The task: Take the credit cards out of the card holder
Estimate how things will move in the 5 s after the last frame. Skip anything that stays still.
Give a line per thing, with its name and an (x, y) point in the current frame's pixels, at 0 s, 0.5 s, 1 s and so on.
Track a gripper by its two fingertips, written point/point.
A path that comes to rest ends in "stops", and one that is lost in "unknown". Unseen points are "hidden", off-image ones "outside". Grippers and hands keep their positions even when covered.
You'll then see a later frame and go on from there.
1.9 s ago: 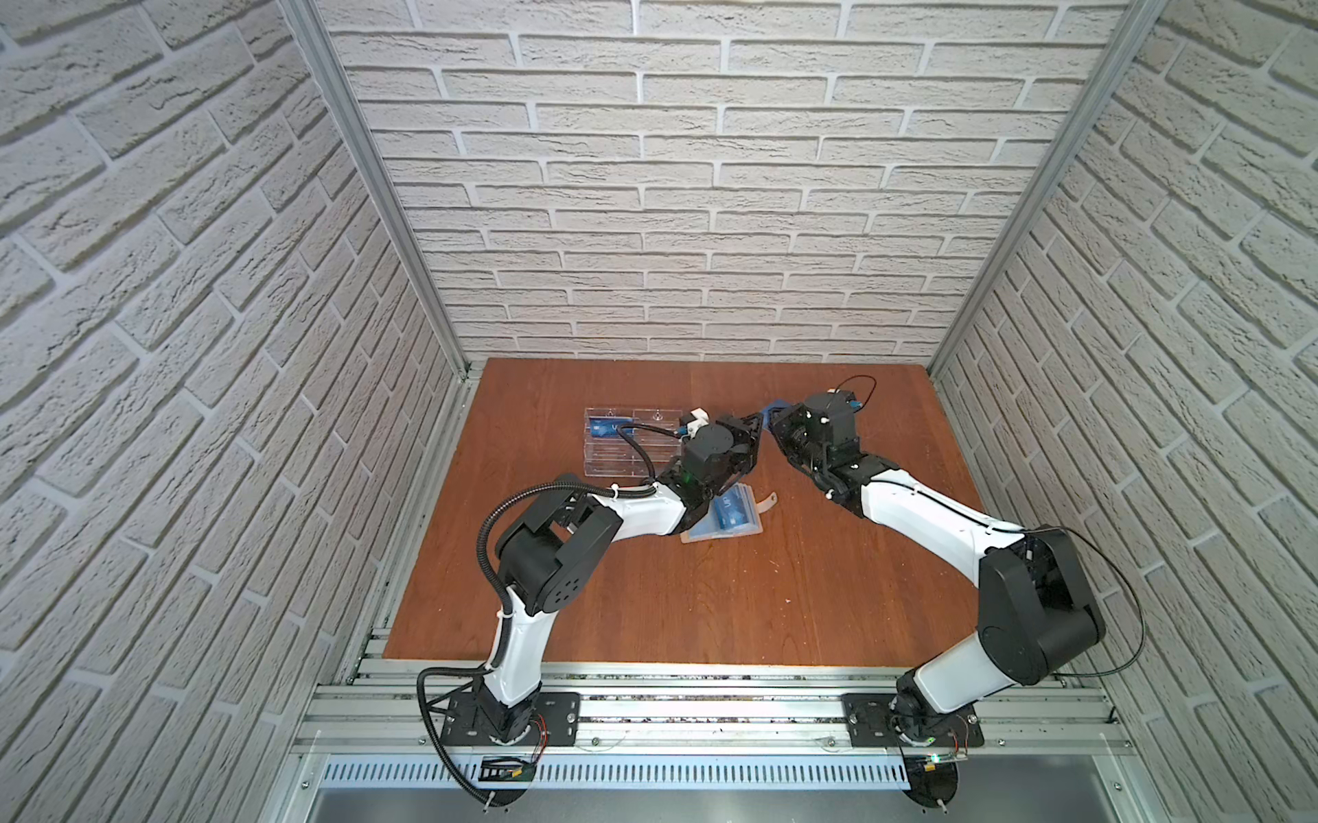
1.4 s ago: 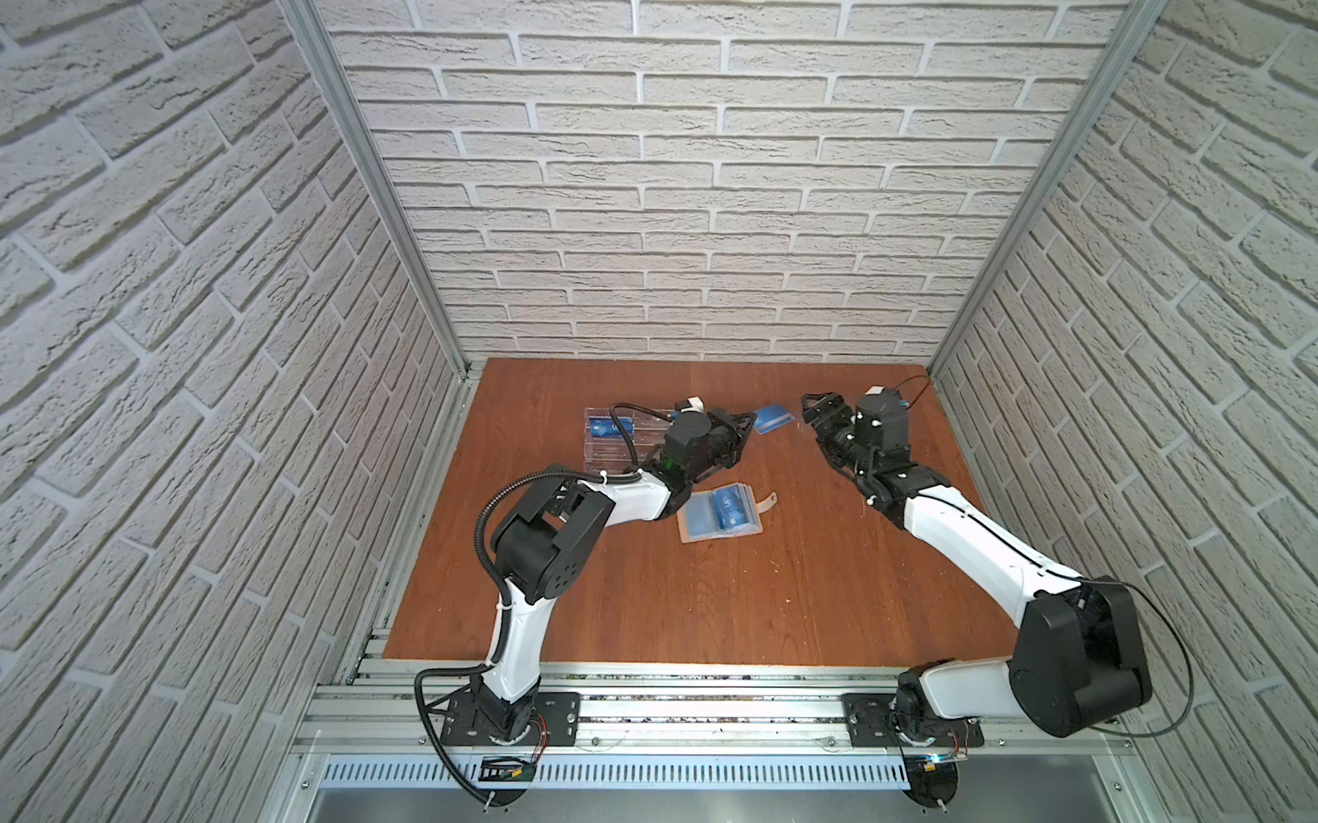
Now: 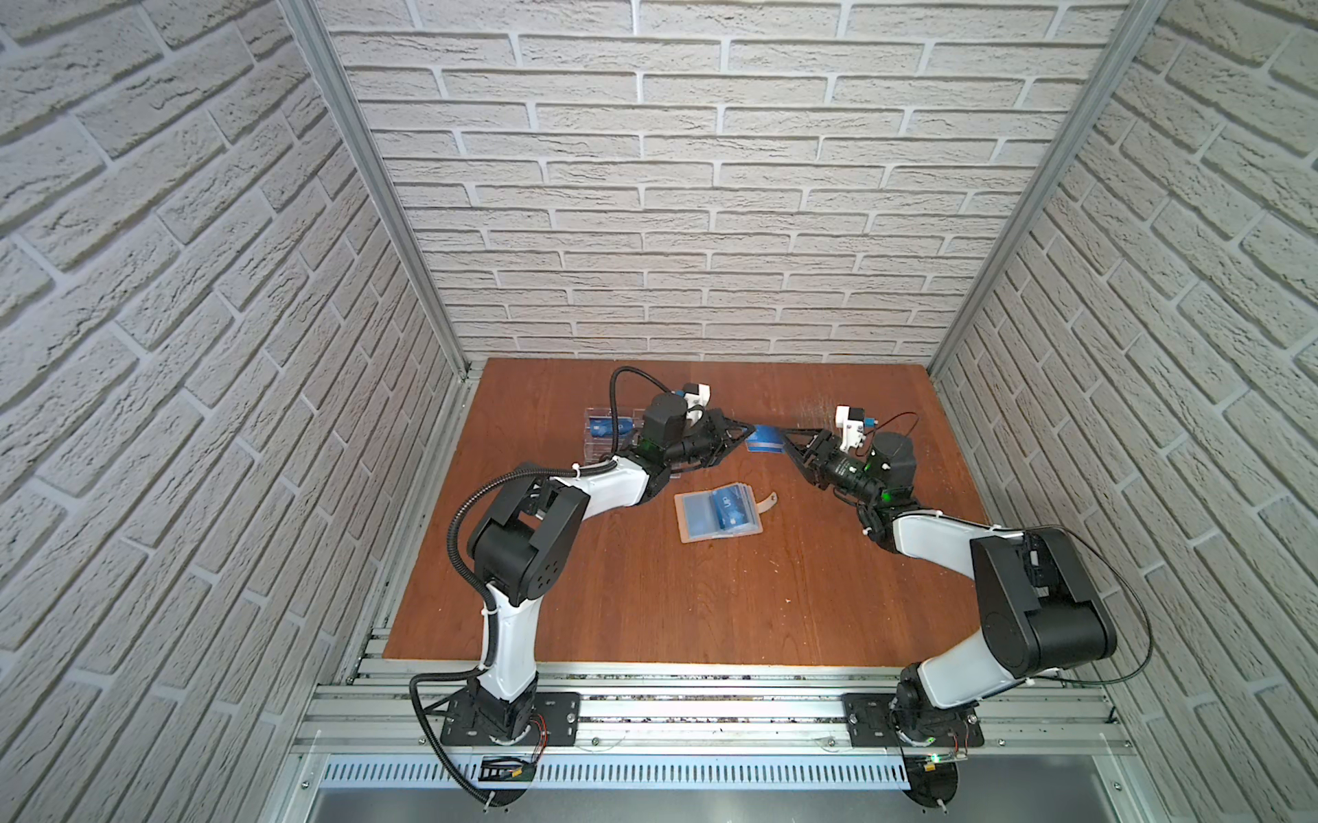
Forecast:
blue credit card: (764, 438) (762, 437) (764, 439) (773, 430) (775, 426) (774, 421) (771, 420) (765, 428) (706, 429) (634, 427) (607, 428)
robot's left gripper: (753, 429)/(754, 428) (751, 426)/(752, 426) (755, 432)/(755, 432) (722, 466)/(743, 437) (743, 455)/(760, 420) (754, 435)/(762, 412) (759, 425)/(761, 421) (759, 427)/(759, 426) (712, 426)/(713, 425) (600, 432)/(600, 430) (591, 418)/(591, 417)
robot's right gripper: (779, 432)/(784, 446) (776, 441)/(779, 452) (776, 435)/(777, 439) (786, 430)/(786, 431) (784, 426)/(785, 427) (785, 418)/(786, 419) (784, 417)/(784, 418) (779, 421)/(785, 436) (788, 407)/(810, 435) (729, 427)/(769, 430) (652, 472)/(692, 446)

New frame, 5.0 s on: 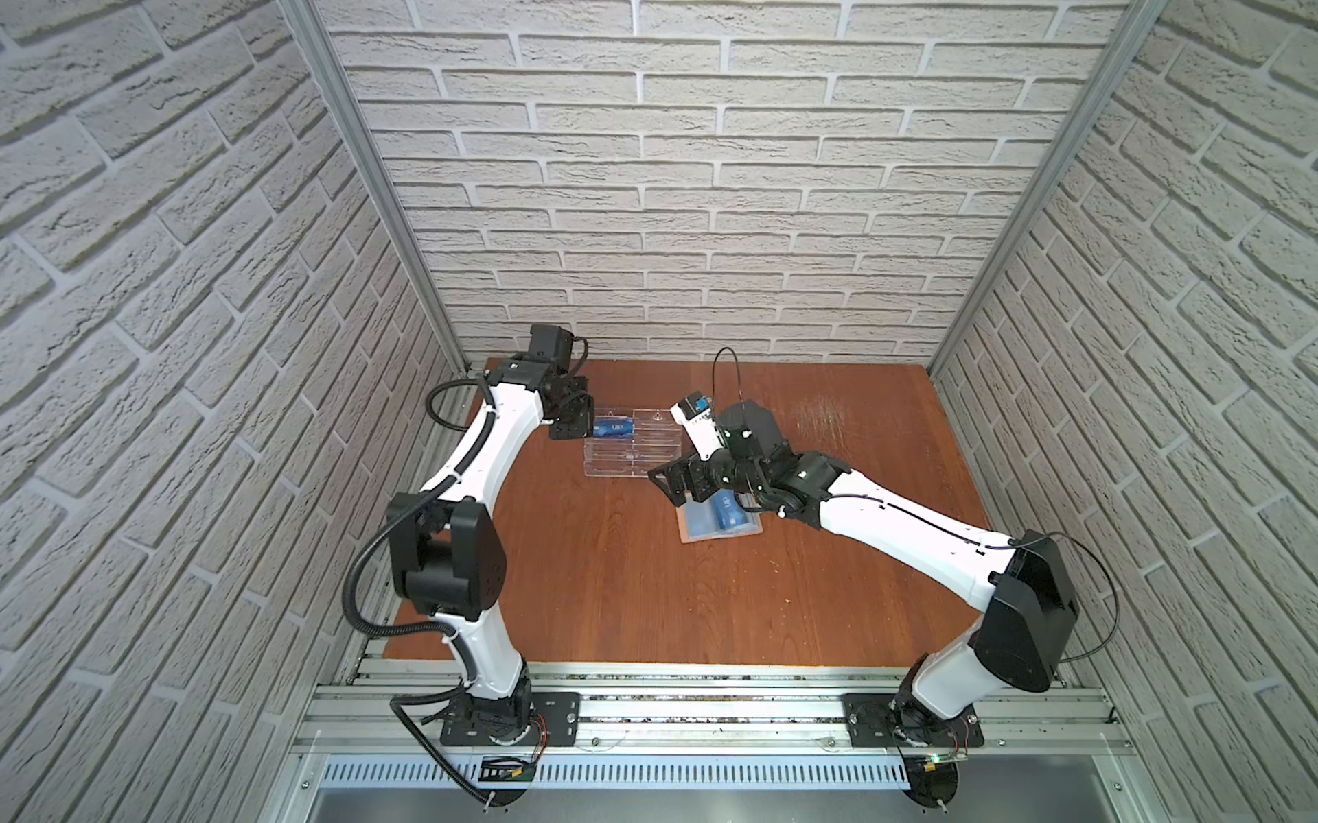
robot's left gripper: (591, 418)/(591, 417) (599, 417)/(599, 416) (596, 422)/(596, 420) (598, 425)/(598, 424) (602, 425)/(602, 423) (606, 425)/(606, 422) (610, 428)/(610, 423) (604, 427)/(604, 418) (561, 426)/(590, 383) (583, 455)/(595, 417) (580, 429)/(603, 397)

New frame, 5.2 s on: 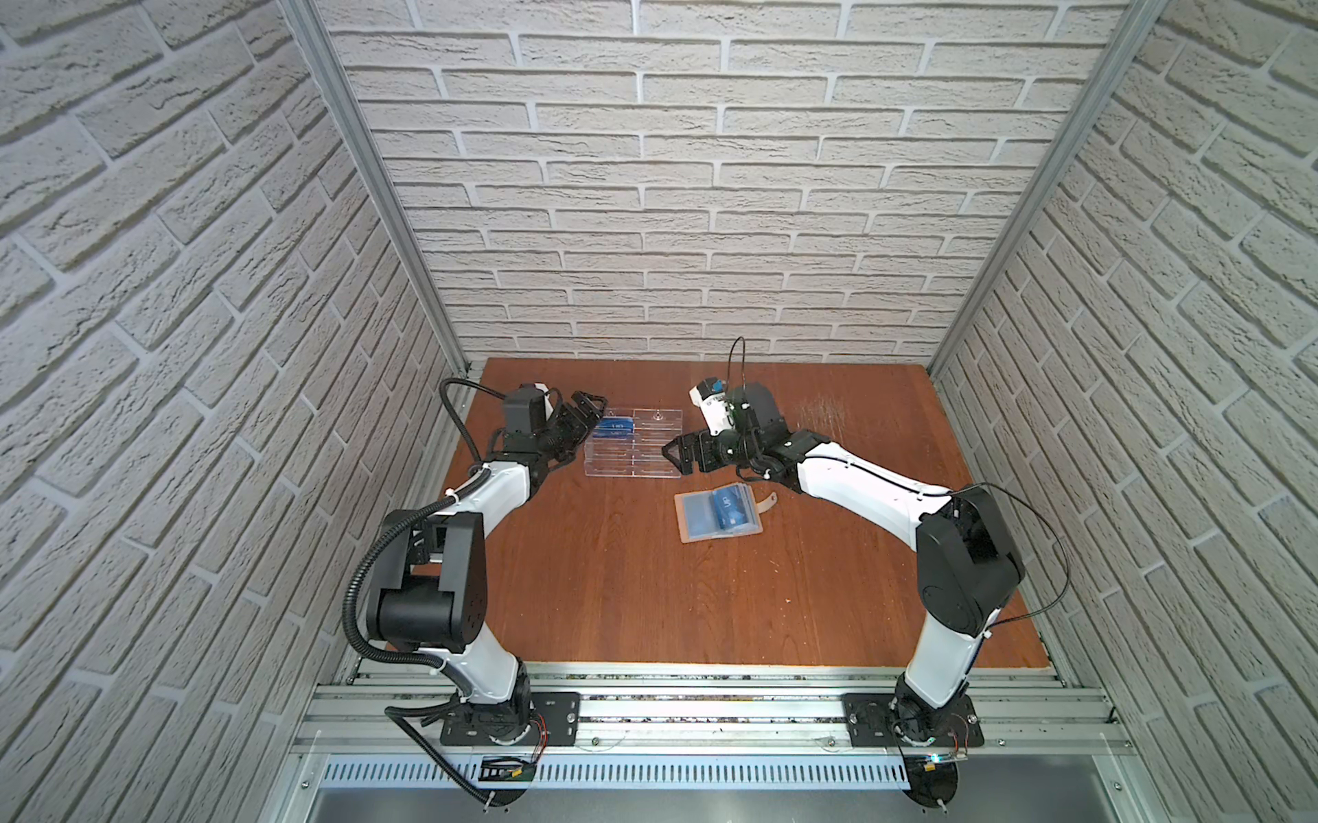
robot's left gripper: (584, 433)/(606, 401) (588, 430)/(610, 399) (591, 430)/(614, 399) (587, 433)/(611, 401) (584, 428)/(609, 397) (589, 430)/(614, 399) (591, 429)/(616, 398) (592, 435)/(617, 402) (612, 427)/(636, 394) (614, 428)/(637, 396) (626, 418)/(658, 391)
robot's right gripper: (665, 450)/(702, 439) (666, 450)/(703, 440) (668, 455)/(704, 445) (668, 454)/(704, 445) (670, 454)/(706, 445) (671, 453)/(707, 445) (672, 457)/(707, 449) (672, 456)/(707, 448) (676, 457)/(712, 450) (681, 460)/(716, 453) (698, 475)/(736, 467)

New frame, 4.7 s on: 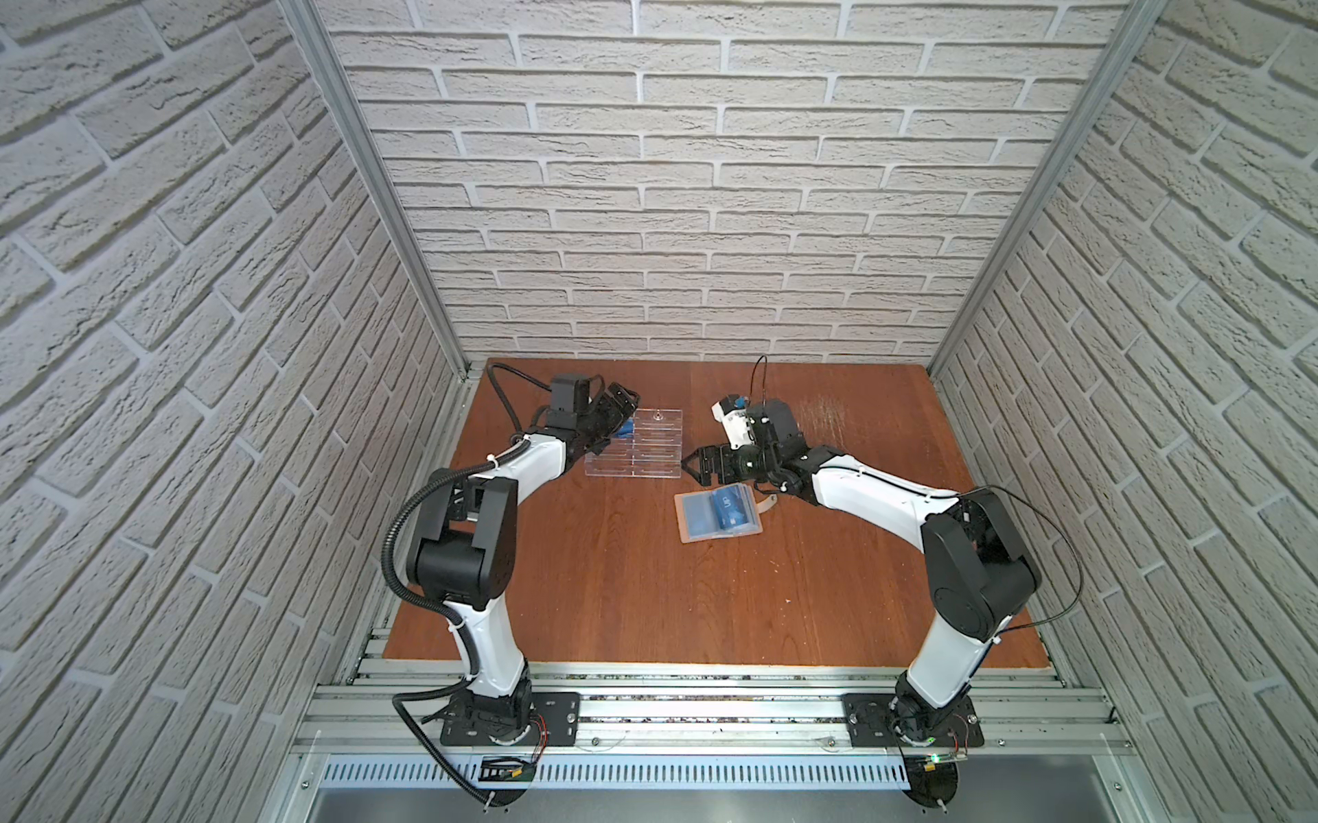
blue credit card: (731, 508) (731, 508) (731, 508) (731, 508) (729, 508) (725, 506) (707, 512) stops
robot's left gripper: (615, 428)/(640, 396) (650, 443)/(683, 418) (689, 489)/(723, 463) (684, 499)/(716, 471) (682, 508)/(713, 479) (682, 512)/(713, 483) (686, 509)/(716, 481) stops
robot's right gripper: (685, 463)/(721, 457) (714, 492)/(755, 484) (740, 519)/(777, 516) (735, 518)/(761, 517) (738, 520)/(756, 520) (739, 518)/(753, 518) (737, 515)/(749, 516) (734, 516)/(748, 517) (742, 500)/(765, 502) (727, 511)/(745, 512) (715, 515)/(730, 517)

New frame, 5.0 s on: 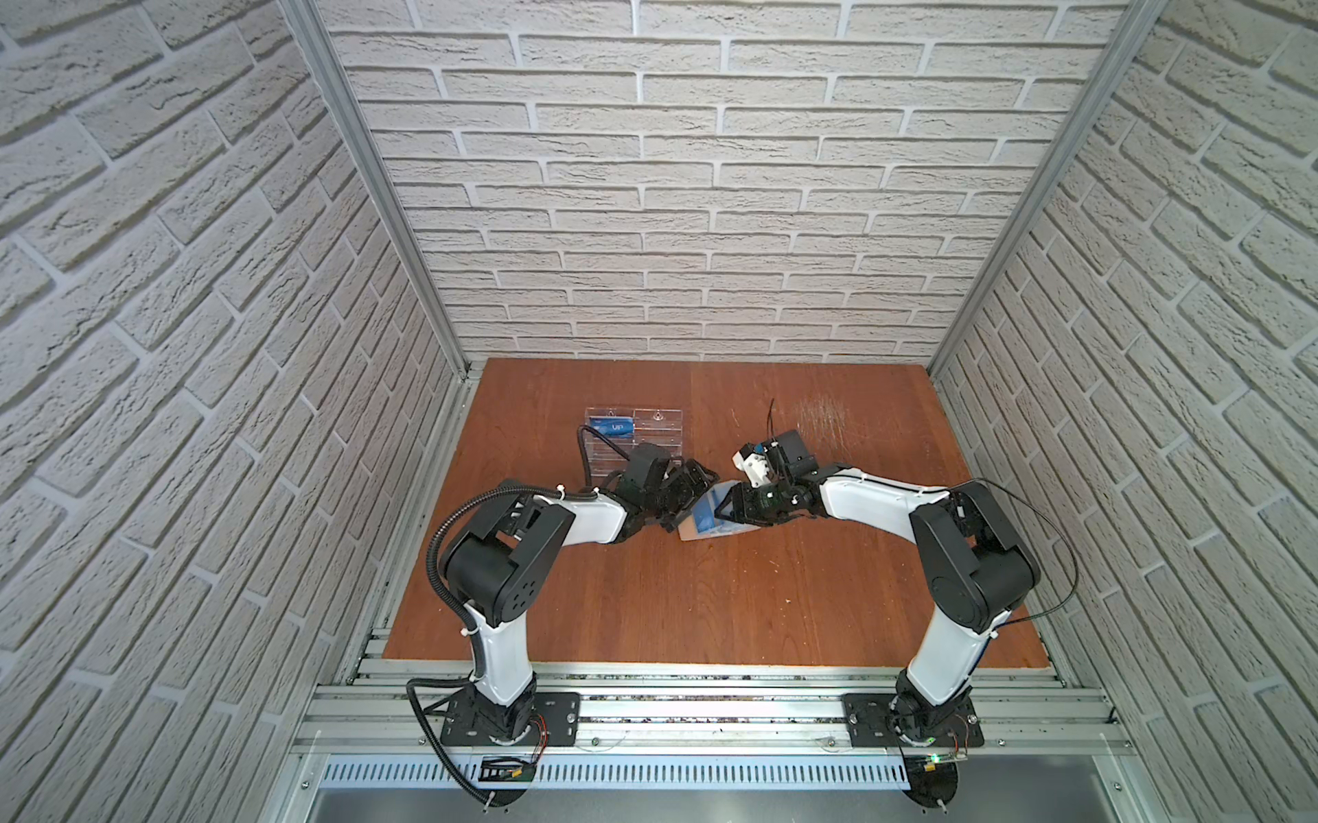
blue credit card: (706, 510) (708, 512) (708, 511) (708, 510) (708, 510) (708, 510) (709, 510) (712, 508) (722, 502) (736, 495) (756, 449)
robot's left gripper: (693, 509)/(719, 479) (694, 509)/(719, 479) (694, 509)/(719, 478) (695, 509)/(719, 478) (696, 508)/(719, 478) (696, 508)/(720, 478) (696, 508)/(720, 478) (696, 508)/(719, 478) (697, 508)/(719, 478) (695, 510)/(719, 478) (721, 485)/(733, 448)
robot's right gripper: (715, 515)/(730, 517) (708, 511)/(719, 514) (710, 506)/(715, 508) (714, 507)/(716, 508) (716, 507)/(717, 508) (717, 506)/(720, 508) (719, 505)/(721, 506) (724, 503)/(725, 504) (736, 496)/(737, 497) (747, 493)/(748, 494) (763, 446)/(763, 447)

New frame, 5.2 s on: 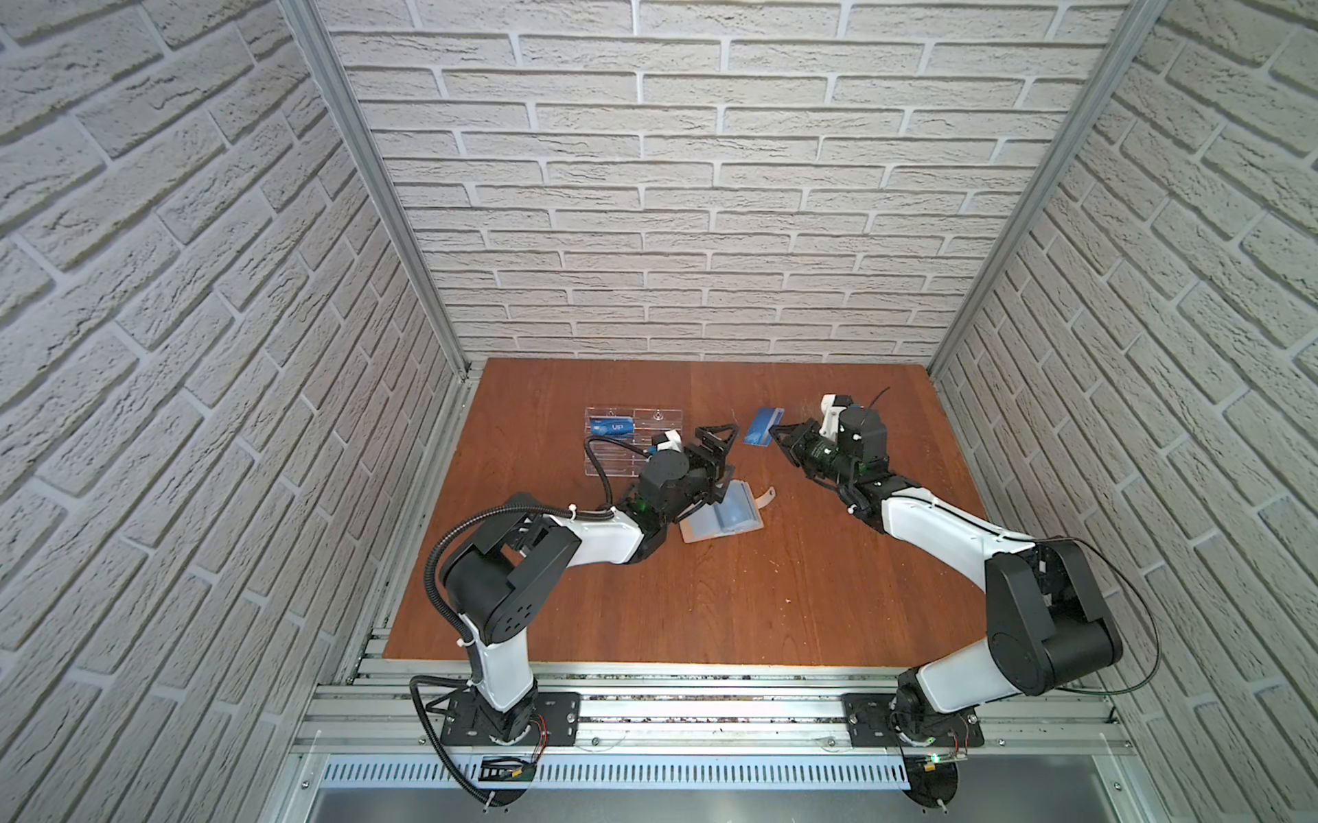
blue credit card: (764, 426) (768, 407) (768, 405) (765, 410) (762, 411) (730, 426) (713, 434) (696, 436) (688, 436) (682, 433) (675, 430)
robot's left gripper: (732, 464)/(736, 426) (755, 433)/(752, 399) (761, 423)/(759, 404) (763, 417)/(763, 413) (763, 418)/(763, 417) (723, 422)/(723, 421) (711, 438)/(711, 436) (705, 441)/(706, 440) (706, 449)/(706, 447) (705, 446)/(707, 442) (693, 447)/(698, 432)
robot's right gripper: (772, 429)/(772, 430) (775, 408)/(776, 410) (771, 409)/(771, 410) (770, 416)/(771, 417) (773, 413)/(779, 428) (792, 390)/(828, 400) (731, 481)/(764, 449) (722, 463)/(747, 435) (716, 456)/(730, 438) (720, 450)/(722, 448) (715, 453)/(716, 451)

